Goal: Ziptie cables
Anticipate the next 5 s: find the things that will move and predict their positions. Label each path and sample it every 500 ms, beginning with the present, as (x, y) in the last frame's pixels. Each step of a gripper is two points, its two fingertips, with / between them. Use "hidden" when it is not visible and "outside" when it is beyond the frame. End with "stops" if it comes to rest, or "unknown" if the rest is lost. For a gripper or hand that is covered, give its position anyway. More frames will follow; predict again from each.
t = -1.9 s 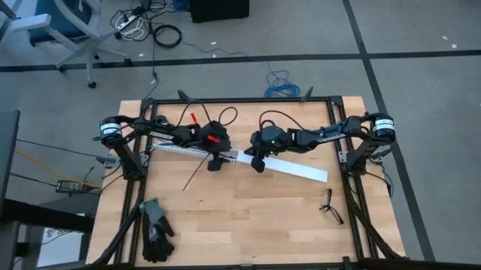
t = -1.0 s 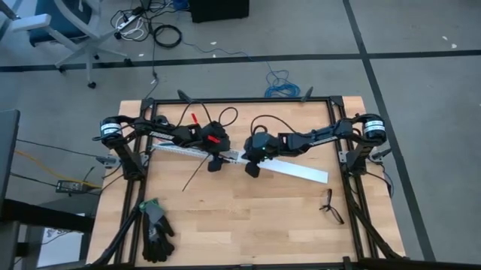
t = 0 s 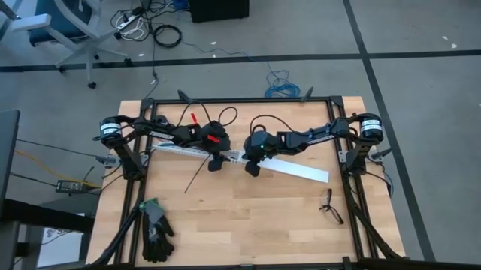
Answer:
white slotted cable duct: (240, 160) (239, 158) (238, 157) (237, 158) (235, 158) (233, 158) (232, 158) (230, 157) (228, 156) (228, 156) (224, 155)
black zip tie: (202, 167) (202, 167) (201, 167) (200, 167) (197, 168) (194, 169) (191, 168) (189, 165) (186, 163) stops
robot's left gripper: (231, 151)/(230, 160) (231, 151)/(230, 161) (231, 150)/(229, 161) (230, 149)/(229, 161) (223, 150)/(221, 162) (220, 149)/(219, 161) (220, 150)/(219, 160) (219, 149)/(218, 161) (214, 146)/(213, 159) stops
robot's right gripper: (241, 157)/(241, 157) (227, 158)/(227, 158) (227, 158)/(227, 158) (225, 157)/(225, 157) (233, 152)/(233, 152) (232, 158)/(232, 158) (224, 153)/(224, 153) (223, 154)/(223, 154) (223, 155)/(223, 155) (225, 154)/(225, 154) (212, 151)/(212, 151)

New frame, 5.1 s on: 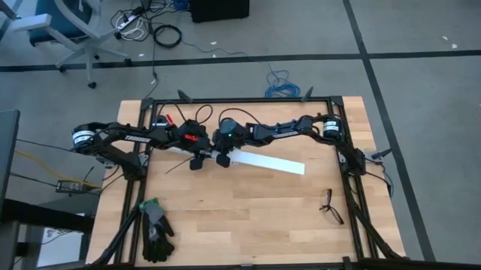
robot's left gripper: (214, 149)/(213, 157) (212, 146)/(212, 157) (207, 146)/(206, 159) (205, 146)/(204, 158) (205, 148)/(205, 157) (205, 148)/(205, 157) (205, 148)/(205, 157) (204, 146)/(204, 156) (201, 147)/(202, 159) (197, 145)/(199, 157) (199, 144)/(201, 156)
robot's right gripper: (210, 149)/(210, 149) (216, 147)/(216, 147) (218, 150)/(218, 150) (219, 156)/(219, 156) (209, 153)/(209, 153) (206, 146)/(206, 146) (209, 154)/(209, 154) (206, 152)/(206, 152) (206, 152)/(206, 152) (209, 154)/(209, 154) (215, 151)/(215, 151)

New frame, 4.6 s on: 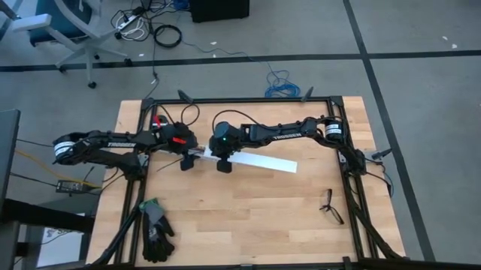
white slotted cable duct: (216, 154) (216, 152) (216, 151) (215, 151) (213, 150) (211, 149) (215, 148) (224, 145) (234, 143) (244, 142) (247, 142)
black zip tie: (180, 159) (181, 159) (181, 159) (181, 159) (181, 158) (180, 157) (182, 155) (188, 155) (200, 155) (213, 155) (215, 155)
robot's left gripper: (198, 145)/(200, 158) (199, 143)/(201, 156) (199, 143)/(202, 155) (200, 143)/(202, 155) (199, 144)/(202, 156) (199, 144)/(202, 156) (201, 142)/(203, 151) (206, 142)/(209, 151) (233, 135)/(235, 148) (233, 127)/(235, 140) (216, 131)/(218, 145)
robot's right gripper: (211, 154)/(211, 154) (218, 150)/(218, 150) (224, 149)/(224, 149) (208, 149)/(208, 149) (219, 151)/(219, 151) (204, 147)/(204, 147) (215, 148)/(215, 148) (247, 137)/(247, 137) (272, 137)/(272, 137) (271, 136)/(271, 136) (255, 144)/(255, 144)

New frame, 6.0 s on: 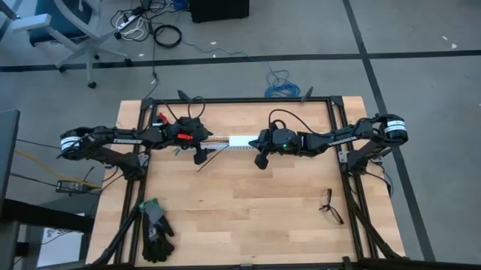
robot's right gripper: (248, 143)/(248, 143) (246, 143)/(246, 143) (245, 142)/(245, 142) (232, 140)/(232, 140) (234, 142)/(234, 142) (236, 143)/(236, 143) (222, 140)/(222, 140) (222, 146)/(222, 146) (217, 144)/(217, 144) (231, 139)/(231, 139) (239, 141)/(239, 141)

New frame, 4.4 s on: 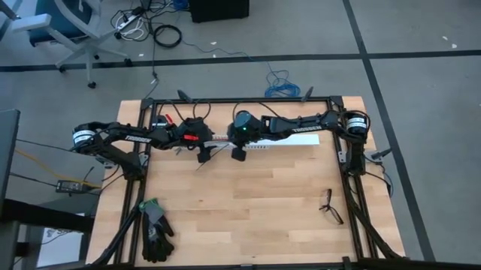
black zip tie: (213, 154) (215, 155) (216, 155) (218, 156) (218, 157) (217, 157) (217, 157) (218, 157) (221, 156) (223, 155) (226, 156)
robot's left gripper: (215, 134)/(218, 146) (219, 135)/(222, 147) (225, 135)/(227, 147) (226, 137)/(228, 147) (226, 137)/(228, 147) (226, 137)/(228, 147) (226, 136)/(228, 146) (227, 135)/(229, 146) (228, 132)/(231, 144) (229, 132)/(233, 144) (234, 135)/(236, 147)
robot's right gripper: (227, 139)/(227, 139) (238, 140)/(238, 140) (239, 141)/(239, 141) (232, 143)/(232, 143) (237, 135)/(237, 135) (224, 143)/(224, 143) (231, 134)/(231, 134) (241, 138)/(241, 138) stops

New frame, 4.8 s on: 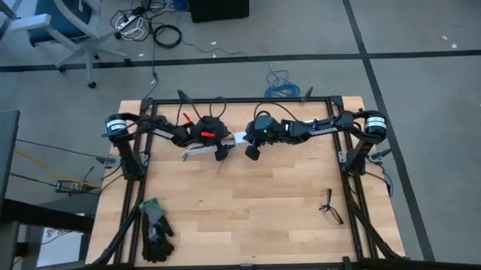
robot's left gripper: (232, 135)/(235, 146) (233, 136)/(236, 146) (233, 137)/(236, 146) (232, 139)/(235, 150) (229, 132)/(231, 146) (220, 137)/(223, 150) (221, 141)/(224, 155) stops
robot's right gripper: (243, 138)/(243, 138) (246, 136)/(246, 136) (227, 139)/(227, 139) (230, 137)/(230, 137) (233, 138)/(233, 138) (256, 137)/(256, 137) (252, 138)/(252, 138) (248, 140)/(248, 140) (228, 147)/(228, 147) (242, 139)/(242, 139) (222, 140)/(222, 140)

